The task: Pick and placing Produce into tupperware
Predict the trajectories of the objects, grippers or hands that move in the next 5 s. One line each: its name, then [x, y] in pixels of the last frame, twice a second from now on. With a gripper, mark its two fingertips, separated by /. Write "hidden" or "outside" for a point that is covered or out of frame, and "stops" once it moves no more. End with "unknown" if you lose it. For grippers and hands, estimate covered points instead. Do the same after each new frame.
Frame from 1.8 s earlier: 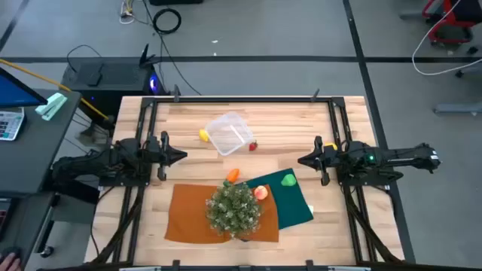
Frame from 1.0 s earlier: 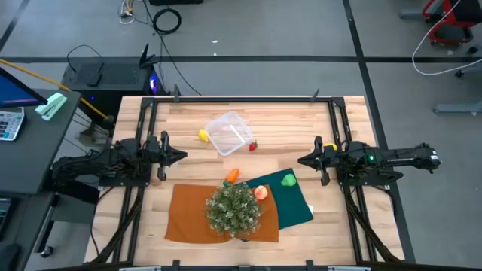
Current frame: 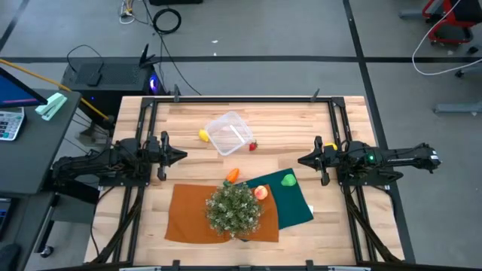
robot's left gripper: [187, 154]/[187, 156] [187, 154]/[187, 155] [187, 154]/[187, 155] [187, 154]/[187, 155] [188, 154]/[188, 155] [188, 153]/[188, 154] [187, 152]/[187, 153] [187, 152]/[187, 153] [187, 148]/[187, 148] [182, 134]/[183, 134] [174, 122]/[175, 123]
robot's right gripper: [298, 161]/[298, 161] [298, 161]/[298, 161] [298, 161]/[298, 161] [298, 161]/[298, 161] [298, 161]/[298, 161] [298, 161]/[298, 161] [298, 161]/[298, 161] [298, 158]/[298, 158] [298, 150]/[298, 150] [299, 145]/[299, 145] [303, 136]/[303, 136]

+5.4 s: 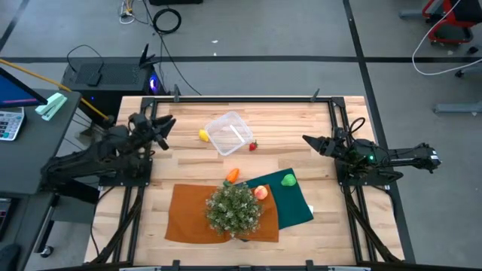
robot's left gripper: [173, 116]/[177, 120] [179, 129]/[183, 134] [193, 130]/[195, 135] [193, 127]/[197, 138] [192, 128]/[200, 142] [196, 128]/[205, 141] [199, 129]/[207, 143] [203, 130]/[209, 145] [203, 135]/[208, 149] stops

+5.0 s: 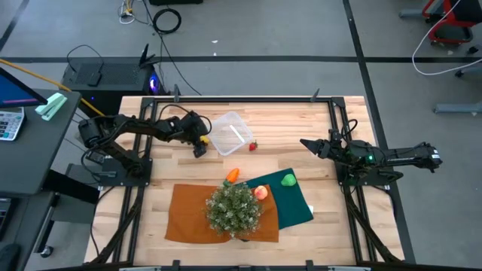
yellow lemon: [203, 139] [199, 137] [204, 127] [213, 114] [224, 102] [230, 105] hidden hidden hidden [219, 139] [220, 138]
robot's left gripper: [203, 138]/[207, 145] [201, 138]/[205, 145] [198, 132]/[203, 138] [216, 111]/[220, 116] [231, 96]/[235, 103] [229, 111]/[234, 118] [224, 126]/[230, 132] [222, 133]/[227, 141] stops

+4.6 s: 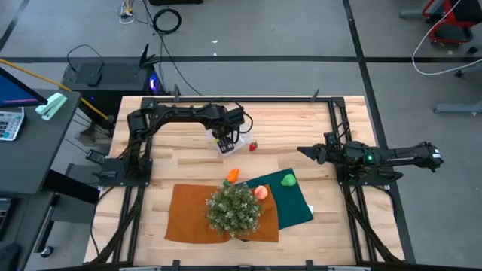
robot's left gripper: [221, 134]/[225, 142] [223, 134]/[226, 141] [236, 118]/[241, 128] [262, 118]/[265, 127] [285, 118]/[287, 127] [286, 119]/[289, 127] [286, 120]/[288, 128] [273, 114]/[274, 124] [256, 109]/[257, 118] stops
robot's right gripper: [297, 148]/[297, 148] [297, 149]/[297, 148] [297, 148]/[297, 148] [299, 144]/[299, 144] [313, 135]/[313, 134] [347, 129]/[347, 128] [334, 142]/[337, 136] [327, 141]/[333, 133] [327, 136]/[333, 129] [326, 132]/[334, 125] [319, 140]/[329, 128]

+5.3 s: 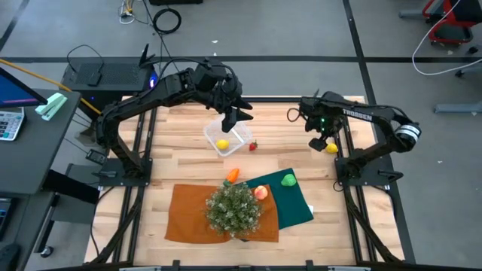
yellow lemon: [331, 148] [331, 148] [331, 148] [331, 148] [330, 148] [330, 149] [326, 148] [309, 141] [291, 133] [272, 126] [249, 121]
robot's left gripper: [252, 109]/[253, 118] [251, 109]/[252, 119] [251, 109]/[252, 119] [251, 109]/[252, 119] [251, 109]/[252, 119] [251, 110]/[252, 119] [251, 110]/[252, 119] [251, 110]/[252, 118] [251, 107]/[252, 115] [248, 102]/[249, 110] [235, 86]/[235, 95]
robot's right gripper: [323, 149]/[332, 138] [324, 152]/[334, 141] [324, 153]/[334, 143] [321, 152]/[331, 142] [323, 154]/[332, 145] [324, 155]/[333, 147] [327, 154]/[331, 149] [323, 150]/[328, 145] [304, 144]/[309, 141] [265, 126]/[268, 124] [244, 124]/[246, 121]

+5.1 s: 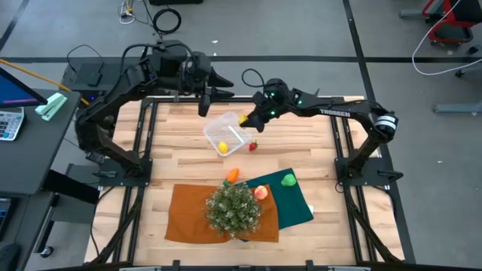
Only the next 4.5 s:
yellow lemon: [244, 120] [237, 126] [232, 129] [227, 133] [225, 135] [226, 139] [228, 138] [227, 140] [230, 142] [232, 143]
robot's left gripper: [233, 85]/[234, 94] [232, 86]/[233, 95] [231, 88]/[232, 97] [229, 90]/[230, 99] stops
robot's right gripper: [241, 124]/[243, 121] [235, 129]/[237, 124] [228, 135]/[229, 129] [226, 138]/[227, 132] [225, 139]/[226, 133] [227, 142]/[228, 136] [230, 143]/[231, 137] [230, 144]/[231, 136] [229, 136]/[230, 128] [244, 127]/[246, 119]

